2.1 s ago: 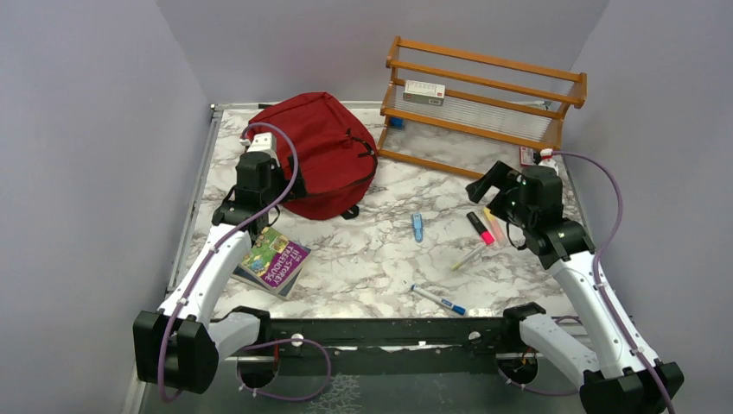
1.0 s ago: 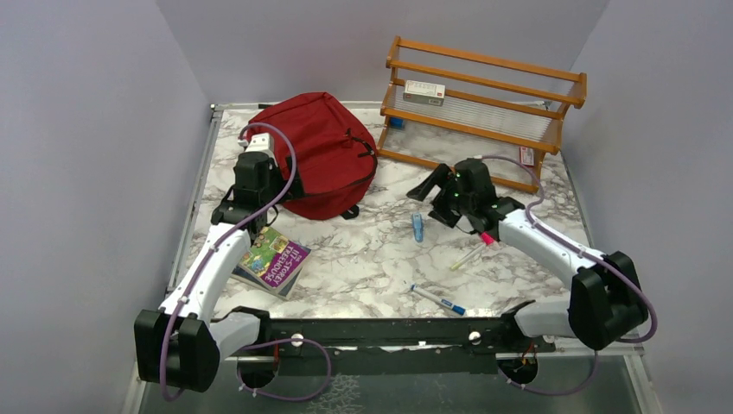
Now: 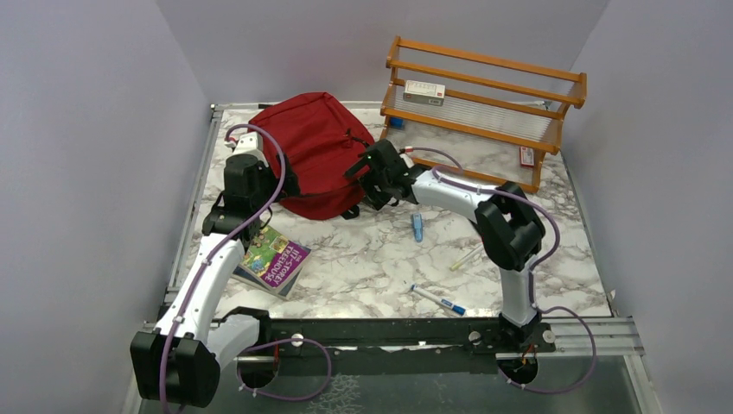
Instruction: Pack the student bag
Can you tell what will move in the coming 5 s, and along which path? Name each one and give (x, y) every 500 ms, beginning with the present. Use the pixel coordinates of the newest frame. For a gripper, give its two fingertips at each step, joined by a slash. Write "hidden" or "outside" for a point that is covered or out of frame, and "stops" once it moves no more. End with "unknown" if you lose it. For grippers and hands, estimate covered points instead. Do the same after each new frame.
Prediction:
red backpack: (313, 156) (313, 156) (313, 156) (317, 158) (332, 172) (345, 187) (346, 196) (342, 203) (336, 206) stops
robot's left gripper: (264, 183)/(295, 176) (264, 183)/(295, 176) (264, 183)/(295, 176) (260, 181)/(293, 175) (265, 175)/(298, 172) (306, 176)/(335, 182) (319, 181)/(346, 188) (327, 184)/(350, 191) (330, 188)/(348, 195) (329, 196)/(344, 202) (333, 193)/(352, 200)
robot's right gripper: (345, 176)/(362, 199) (340, 182)/(356, 202) (348, 190)/(349, 191) (346, 175)/(346, 175) (374, 184)/(375, 184) (384, 203)/(385, 203) (383, 213)/(383, 213) (381, 222)/(381, 222) (372, 230)/(375, 229) (395, 229)/(413, 228) (392, 187)/(411, 181)

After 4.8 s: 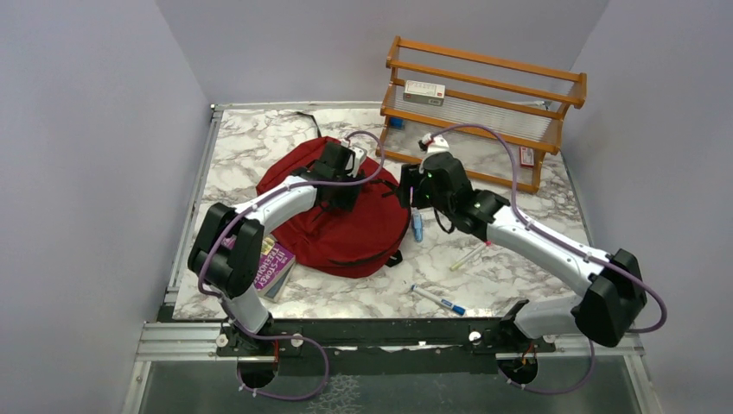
robot's left gripper: (335, 197)/(352, 204) (326, 190)/(348, 197) (311, 197)/(335, 202) (306, 195)/(331, 199) (302, 194)/(328, 198) (301, 194)/(327, 197) (308, 184)/(336, 188) (347, 160)/(367, 178) (378, 164)/(382, 189) (384, 166)/(384, 184) (389, 169)/(388, 184)
robot's right gripper: (397, 191)/(417, 188) (388, 193)/(404, 182) (383, 199)/(393, 185) (382, 202)/(389, 188) (384, 199)/(387, 194) (384, 186)/(384, 186) (387, 181)/(387, 181) stops

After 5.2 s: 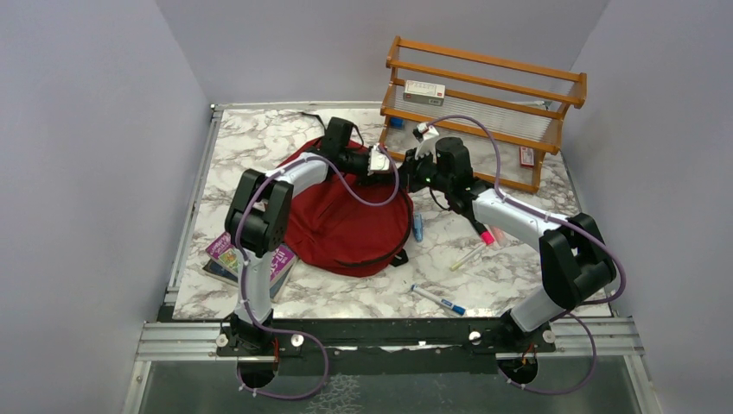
red backpack: (342, 208) (342, 206) (339, 201) (338, 197) (336, 197) stops
robot's left gripper: (390, 172)/(389, 180) (385, 174)/(385, 174) (373, 165)/(373, 165) (368, 155)/(368, 155) (362, 135)/(366, 147) (372, 179)/(378, 194) (366, 182)/(380, 192) (367, 205)/(388, 204) (339, 191)/(364, 183) (370, 220)/(393, 212) (385, 231)/(408, 222)
robot's right gripper: (389, 177)/(389, 177) (396, 181)/(396, 181) (402, 206)/(402, 206) (406, 235)/(406, 235) (405, 223)/(405, 223) (403, 206)/(403, 206) (409, 207)/(425, 206) (404, 201)/(421, 203) (403, 202)/(421, 204) (399, 196)/(415, 198) (400, 196)/(415, 198)

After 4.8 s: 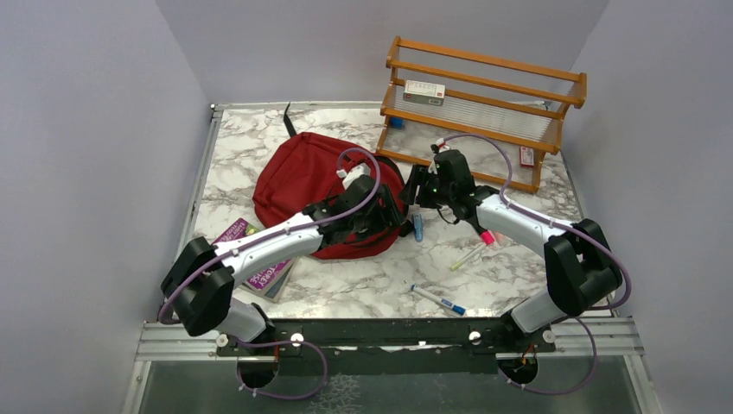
robot's left gripper: (381, 228)/(404, 219) (390, 233)/(410, 225) (397, 232)/(414, 225) (404, 229)/(416, 224) (408, 230)/(413, 228) (411, 228)/(411, 228) (405, 234)/(405, 234) (392, 236)/(392, 236) (364, 241)/(364, 241) (333, 236)/(333, 236) (332, 239)/(332, 239)

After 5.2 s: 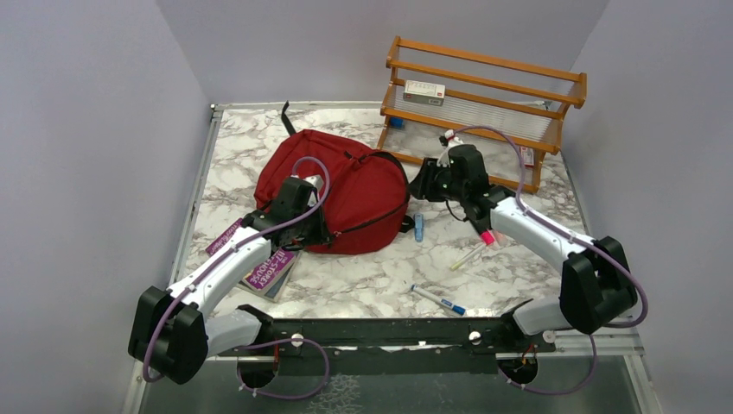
robot's left gripper: (333, 239)/(333, 239) (335, 239)/(335, 239) (336, 241)/(336, 241) (337, 242)/(337, 242) (337, 242)/(337, 242) (325, 236)/(325, 236) (306, 234)/(306, 234) (292, 221)/(304, 219) (319, 192)/(338, 195) (368, 210)/(387, 226) (369, 220)/(384, 238)
robot's right gripper: (407, 189)/(417, 189) (366, 230)/(375, 224) (353, 236)/(356, 222) (348, 251)/(346, 236) (350, 244)/(349, 243) (356, 243)/(356, 243) (363, 243)/(363, 243) (365, 252)/(366, 246) (386, 220)/(395, 215) (419, 214)/(434, 216) (416, 223)/(430, 224)

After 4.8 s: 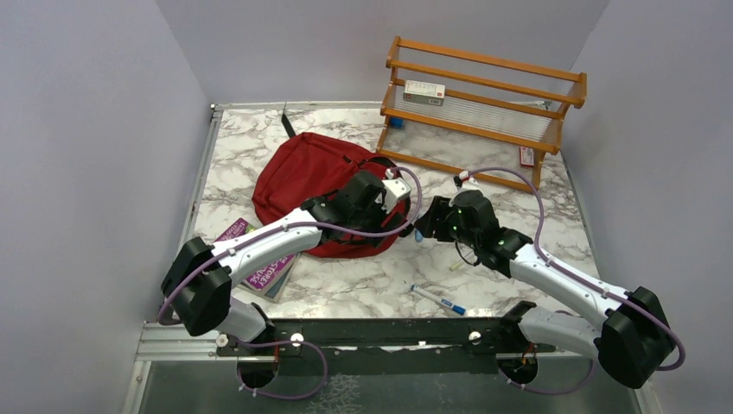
robot's left gripper: (371, 217)/(387, 235) (370, 225)/(379, 236) (372, 229)/(376, 235) (372, 225)/(372, 225) (362, 215)/(362, 215) (330, 197)/(330, 197) (288, 188)/(288, 188) (274, 203)/(278, 201) (261, 204)/(281, 192) (222, 201)/(246, 185) (197, 212)/(220, 192)
robot's right gripper: (417, 222)/(431, 224) (415, 224)/(429, 226) (415, 225)/(428, 226) (411, 221)/(423, 225) (397, 210)/(410, 217) (397, 211)/(401, 213) (404, 213)/(404, 213) (405, 213)/(405, 213) (403, 201)/(410, 203) (388, 199)/(400, 201) (319, 252)/(335, 250)

